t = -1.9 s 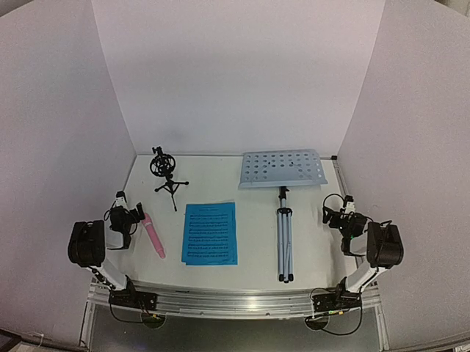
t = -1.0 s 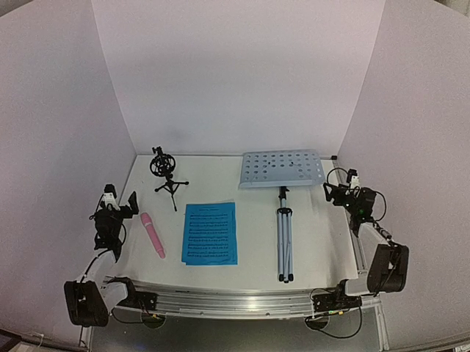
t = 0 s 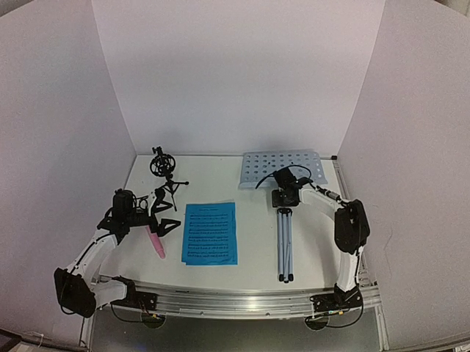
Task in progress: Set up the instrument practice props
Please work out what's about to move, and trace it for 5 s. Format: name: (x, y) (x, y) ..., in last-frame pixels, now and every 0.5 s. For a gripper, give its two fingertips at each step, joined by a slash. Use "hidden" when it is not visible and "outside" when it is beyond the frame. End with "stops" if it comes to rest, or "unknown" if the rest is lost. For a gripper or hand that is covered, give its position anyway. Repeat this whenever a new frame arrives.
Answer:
light blue music stand: (283, 205) (283, 205) (283, 205) (283, 205) (284, 205) (285, 206) (282, 189) (273, 163) (278, 125) (272, 117) (269, 121)
left gripper: (181, 222)/(173, 205) (181, 219)/(172, 202) (181, 217)/(171, 200) (181, 215)/(170, 198) (181, 214)/(170, 196) (181, 210)/(170, 193) (192, 209)/(182, 192) (229, 201)/(219, 185) (257, 188)/(248, 172) (264, 179)/(259, 170) (267, 174)/(265, 171)
right gripper: (278, 199)/(289, 198) (278, 199)/(289, 198) (279, 199)/(288, 199) (280, 201)/(286, 201) (280, 200)/(285, 200) (281, 202)/(286, 202) (279, 190)/(283, 189) (272, 169)/(277, 167) (268, 149)/(273, 147) (265, 147)/(270, 146) (266, 151)/(271, 150)

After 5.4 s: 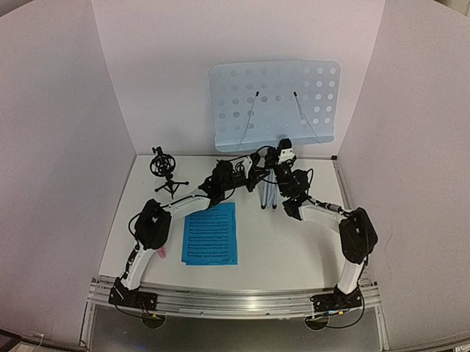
light blue music stand: (274, 123) (279, 128) (282, 132) (283, 133) (283, 133) (283, 134) (282, 134) (278, 135) (277, 138) (281, 140) (281, 139)
left gripper: (270, 172)/(269, 171) (273, 177)/(272, 176) (273, 180)/(272, 178) (273, 180)/(272, 179) (274, 180)/(272, 179) (274, 180)/(272, 179) (273, 180)/(272, 179) (272, 182)/(271, 180) (271, 185)/(271, 183) (272, 188)/(271, 186) (270, 191)/(269, 190)
right gripper: (268, 154)/(273, 153) (271, 160)/(277, 158) (273, 164)/(281, 162) (274, 171)/(285, 169) (280, 184)/(292, 180) (279, 187)/(289, 180) (275, 184)/(282, 180) (277, 186)/(280, 184) (278, 190)/(281, 188) (280, 193)/(282, 191) (280, 197)/(282, 195)

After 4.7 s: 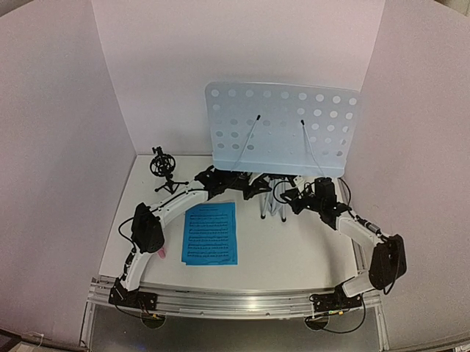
light blue music stand: (281, 143) (282, 141) (284, 144) (283, 146) (286, 149) (291, 151) (301, 152) (307, 150) stops
left gripper: (272, 189)/(271, 188) (271, 193)/(270, 191) (271, 197)/(271, 195) (270, 200)/(270, 199) (270, 204)/(269, 203) (271, 207)/(270, 205) (269, 211)/(268, 206) (270, 211)/(268, 202) (275, 210)/(272, 197) (283, 210)/(280, 201) (283, 208)/(282, 206)
right gripper: (281, 194)/(283, 193) (281, 198)/(283, 197) (285, 203)/(287, 202) (286, 207)/(288, 205) (287, 210)/(289, 209) (289, 213)/(291, 212) (292, 213)/(294, 212) (295, 211)/(298, 210) stops

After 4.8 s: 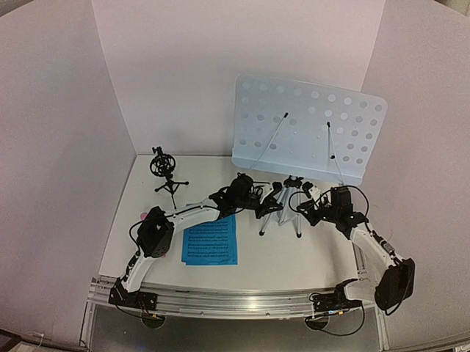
light blue music stand: (306, 147) (305, 146) (293, 135) (290, 131) (287, 128) (291, 131) (295, 135) (296, 136) (298, 140) (299, 144) (294, 141)
left gripper: (283, 208)/(282, 206) (283, 208)/(282, 205) (277, 198)/(276, 195) (272, 192)/(271, 190) (268, 189)/(267, 187) (270, 193)/(269, 191) (271, 199)/(269, 197) (270, 200)/(269, 198) stops
right gripper: (297, 208)/(299, 206) (293, 210)/(295, 208) (286, 201)/(288, 199) (284, 195)/(286, 194) (281, 191)/(284, 189) (287, 195)/(290, 193) (292, 202)/(294, 200) (292, 203)/(294, 202) (299, 195)/(301, 192) (305, 184)/(307, 182) (297, 179)/(299, 176)

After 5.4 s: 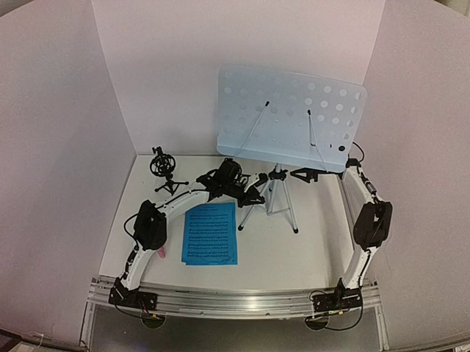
right gripper: (290, 174)/(292, 172) (283, 173)/(285, 169) (283, 173)/(284, 168) (282, 174)/(283, 171) (283, 174)/(284, 172) (283, 173)/(284, 171) (283, 173)/(285, 170) (286, 172)/(288, 169) (294, 174)/(295, 172) (298, 177)/(300, 177) (287, 176)/(293, 169)

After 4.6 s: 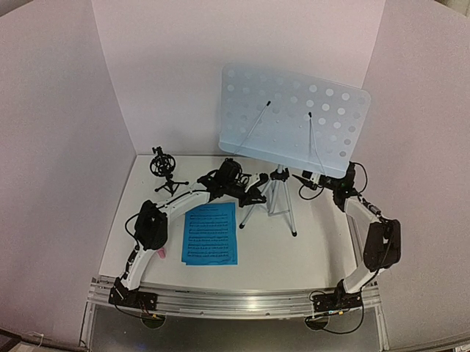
right gripper: (292, 175)/(303, 172) (286, 176)/(290, 167) (283, 175)/(286, 168) (282, 174)/(284, 169) (284, 176)/(286, 170) (286, 178)/(288, 170) (288, 181)/(289, 171) (287, 180)/(288, 170) (284, 176)/(285, 170) (283, 174)/(284, 171) (286, 176)/(288, 172)

